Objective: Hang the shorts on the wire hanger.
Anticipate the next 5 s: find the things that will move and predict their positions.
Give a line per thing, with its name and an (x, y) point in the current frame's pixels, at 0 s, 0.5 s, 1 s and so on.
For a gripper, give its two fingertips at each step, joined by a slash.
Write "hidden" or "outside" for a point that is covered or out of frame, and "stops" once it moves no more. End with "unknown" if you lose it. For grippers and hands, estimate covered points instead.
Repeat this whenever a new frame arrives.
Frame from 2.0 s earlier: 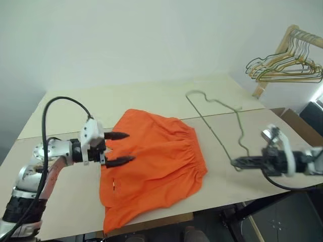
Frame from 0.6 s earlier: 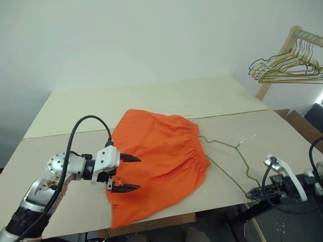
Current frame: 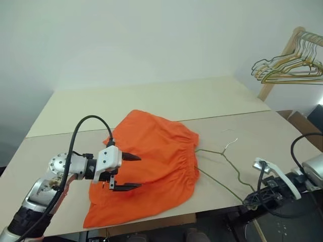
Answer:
orange shorts: (144, 169) (151, 167) (157, 164) (155, 164) (152, 159) (154, 153) (148, 164) (152, 164) (150, 165) (153, 164) (154, 162)
green wire hanger: (218, 167) (230, 168) (232, 164) (216, 157) (203, 150) (200, 145) (197, 165) (217, 164) (226, 165) (219, 158) (212, 152)
left gripper: (141, 159)/(142, 185) (143, 159)/(143, 185) (144, 159)/(145, 185) (144, 159)/(145, 185) (144, 160)/(145, 185) (145, 161)/(146, 186) (146, 162)/(147, 186) (147, 162)/(148, 187) (147, 163)/(147, 188) stops
right gripper: (242, 202)/(243, 204) (255, 204)/(256, 206) (253, 198)/(254, 200) (236, 190)/(237, 192) (220, 179)/(221, 181) (219, 174)/(220, 176) (229, 195)/(230, 197) (248, 199)/(249, 201) (256, 200)/(257, 202) (240, 189)/(241, 191) (226, 180)/(227, 182)

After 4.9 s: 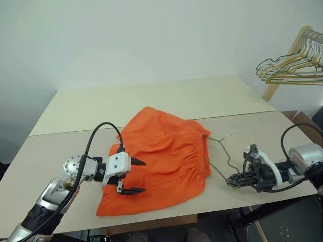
orange shorts: (154, 163) (155, 159) (156, 155) (163, 150) (163, 147) (165, 140) (159, 142) (156, 146) (153, 148) (149, 149) (146, 150)
green wire hanger: (211, 153) (215, 151) (220, 150) (222, 145) (205, 134) (200, 121) (185, 116) (174, 124) (165, 124) (157, 122) (149, 120)
left gripper: (147, 165)/(146, 190) (147, 165)/(147, 190) (147, 166)/(147, 191) (147, 167)/(147, 192) (147, 167)/(147, 192) (146, 159)/(148, 185) (141, 125)/(145, 151) (140, 114)/(138, 139) (138, 112)/(136, 133) (132, 112)/(134, 128) (127, 112)/(132, 124)
right gripper: (225, 180)/(226, 183) (228, 179)/(229, 181) (231, 177)/(232, 179) (230, 171)/(231, 173) (211, 161)/(212, 163) (208, 148)/(208, 150) (209, 138)/(210, 140) (205, 137)/(205, 139) (202, 133)/(201, 138) (201, 125)/(199, 134) (200, 117)/(197, 131)

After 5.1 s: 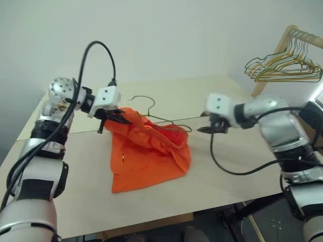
orange shorts: (145, 150) (132, 148) (130, 149) (130, 150) (139, 146) (148, 143) (153, 142) (157, 142) (161, 146) (165, 142) (180, 117)
green wire hanger: (148, 119) (137, 110) (134, 110) (133, 113) (131, 118) (132, 122) (140, 120) (147, 119) (152, 119) (158, 110) (183, 79)
left gripper: (126, 112)/(132, 123) (115, 104)/(121, 114) (113, 105)/(119, 115) (112, 108)/(118, 118) (111, 113)/(117, 122) (112, 115)/(118, 124) (120, 117)/(125, 125) (127, 117)/(132, 126) (132, 116)/(136, 126) (135, 107)/(136, 120) (121, 88)/(127, 112)
right gripper: (200, 115)/(196, 130) (202, 126)/(195, 140) (171, 144)/(163, 153) (170, 143)/(169, 145) (184, 129)/(183, 131) (193, 118)/(193, 120) (185, 111)/(185, 113) (179, 106)/(180, 111) (182, 109)/(183, 123) (190, 109)/(187, 116) (211, 90)/(209, 94)

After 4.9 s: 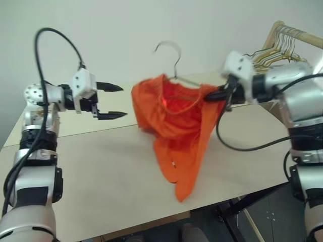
orange shorts: (177, 124) (195, 91) (232, 103) (267, 115) (296, 124) (298, 122) (296, 123) (294, 125) (292, 126) (295, 128) (293, 130)
green wire hanger: (175, 87) (213, 48) (257, 66) hidden hidden hidden hidden hidden hidden hidden hidden
left gripper: (124, 90)/(128, 114) (111, 81)/(123, 102) (126, 87)/(137, 107) (137, 87)/(149, 107) (145, 83)/(158, 103) (147, 89)/(160, 109) (149, 91)/(162, 111) (150, 91)/(162, 113) (150, 91)/(161, 114) (150, 93)/(161, 115) (140, 91)/(152, 114)
right gripper: (206, 94)/(203, 98) (233, 72)/(231, 76) (264, 88)/(262, 91) (292, 92)/(290, 95) (313, 96)/(312, 99) outside outside (314, 98)/(313, 107) (313, 103)/(308, 111) outside (283, 43)/(279, 63)

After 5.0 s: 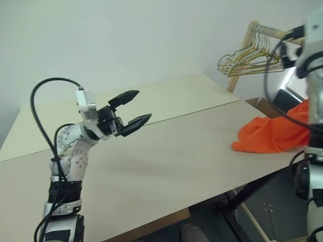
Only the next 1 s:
orange shorts: (293, 130) (300, 133) (309, 150)
left gripper: (140, 91)/(152, 114) (112, 114)/(127, 134) (100, 134)/(116, 153)
right gripper: (283, 43)/(279, 63) (204, 71)/(189, 94) (192, 106)/(185, 127)

